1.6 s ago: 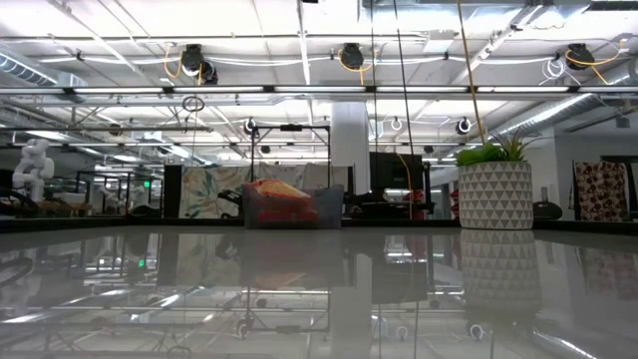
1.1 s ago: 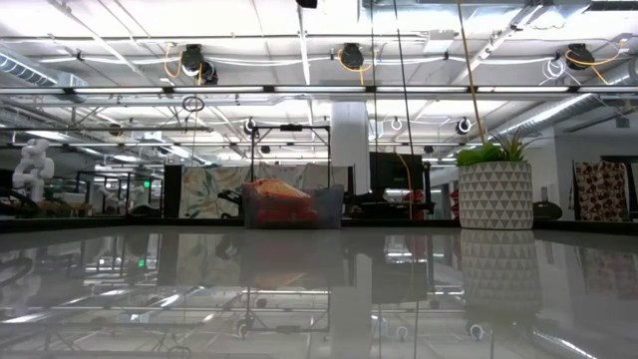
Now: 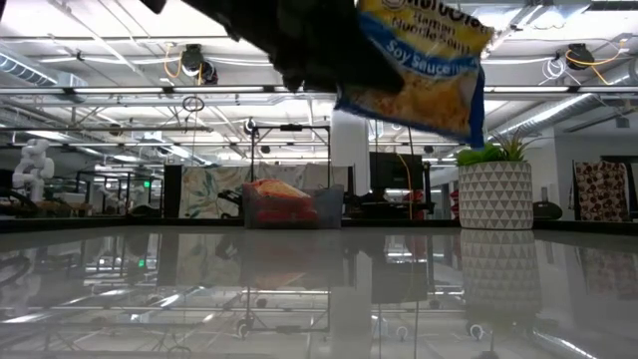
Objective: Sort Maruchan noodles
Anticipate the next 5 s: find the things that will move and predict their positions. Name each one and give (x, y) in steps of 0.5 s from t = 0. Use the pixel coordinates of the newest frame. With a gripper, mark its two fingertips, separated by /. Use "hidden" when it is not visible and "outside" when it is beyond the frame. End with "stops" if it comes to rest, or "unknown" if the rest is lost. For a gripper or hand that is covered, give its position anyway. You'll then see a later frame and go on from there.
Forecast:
blue and yellow Maruchan soy sauce ramen packet: (416, 60) (394, 96) (371, 131) (369, 139) (370, 137) (373, 137) (385, 98) (413, 77) (417, 12) hidden hidden
robot's left gripper: (390, 88)/(399, 82) (357, 139)/(361, 134) (340, 156)/(343, 153) (342, 154)/(345, 151) (343, 153)/(346, 150) (343, 151)/(346, 148) (366, 109)/(380, 90) (333, 13)/outside (304, 20)/outside (305, 24)/outside (305, 24)/outside
robot's right gripper: outside outside (383, 26)/(382, 40) (376, 84)/(377, 89) (377, 140)/(371, 147) (379, 137)/(376, 141) (389, 97)/(384, 106) (418, 73)/(410, 85) outside/(404, 15) outside outside

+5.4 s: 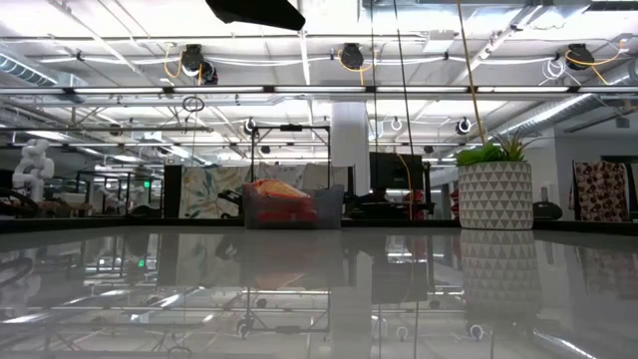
robot's left gripper: (304, 24)/outside (304, 25)/outside (304, 25)/outside (303, 27)/outside (305, 34)/outside (305, 33)/outside (323, 4)/outside (313, 8)/(315, 2) (299, 38)/(299, 38) (216, 27)/(216, 26) (190, 112)/(190, 111)
robot's right gripper: outside outside outside outside outside outside outside (530, 34)/(530, 34) (494, 22)/(493, 22) (499, 46)/(499, 46) (521, 90)/(521, 90)

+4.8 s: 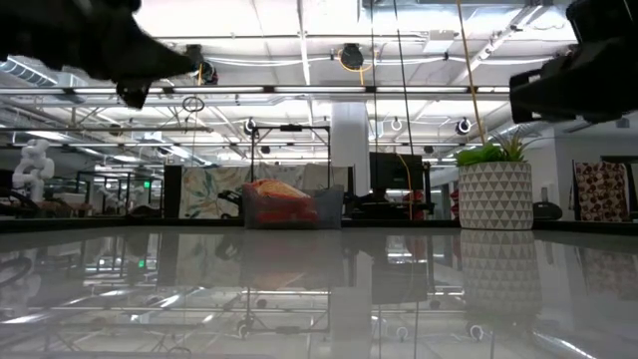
robot's left gripper: (197, 57)/(197, 56) (184, 124)/(184, 124) (177, 120)/(177, 119) (153, 139)/(153, 139) (147, 113)/(147, 113) stops
robot's right gripper: (511, 80)/(511, 80) (525, 89)/(525, 89) (525, 104)/(525, 104) (518, 123)/(518, 123) (511, 107)/(511, 107) (514, 86)/(514, 86) (556, 48)/(556, 48) (525, 64)/(525, 64) (507, 72)/(507, 72) (512, 87)/(512, 87) (507, 92)/(507, 92)

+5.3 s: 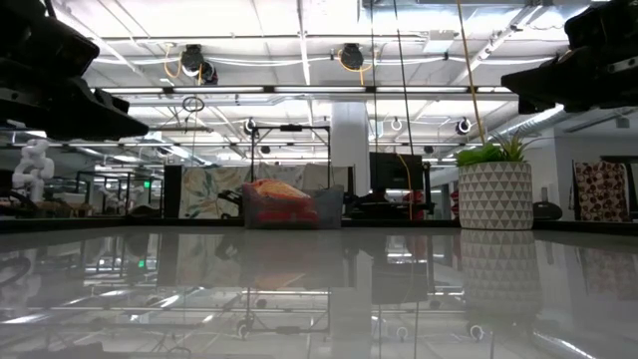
robot's left gripper: (146, 127)/(145, 127) (146, 125)/(146, 125) (135, 96)/(134, 96) (152, 106)/(151, 106) (152, 87)/(151, 87) (145, 79)/(144, 79) stops

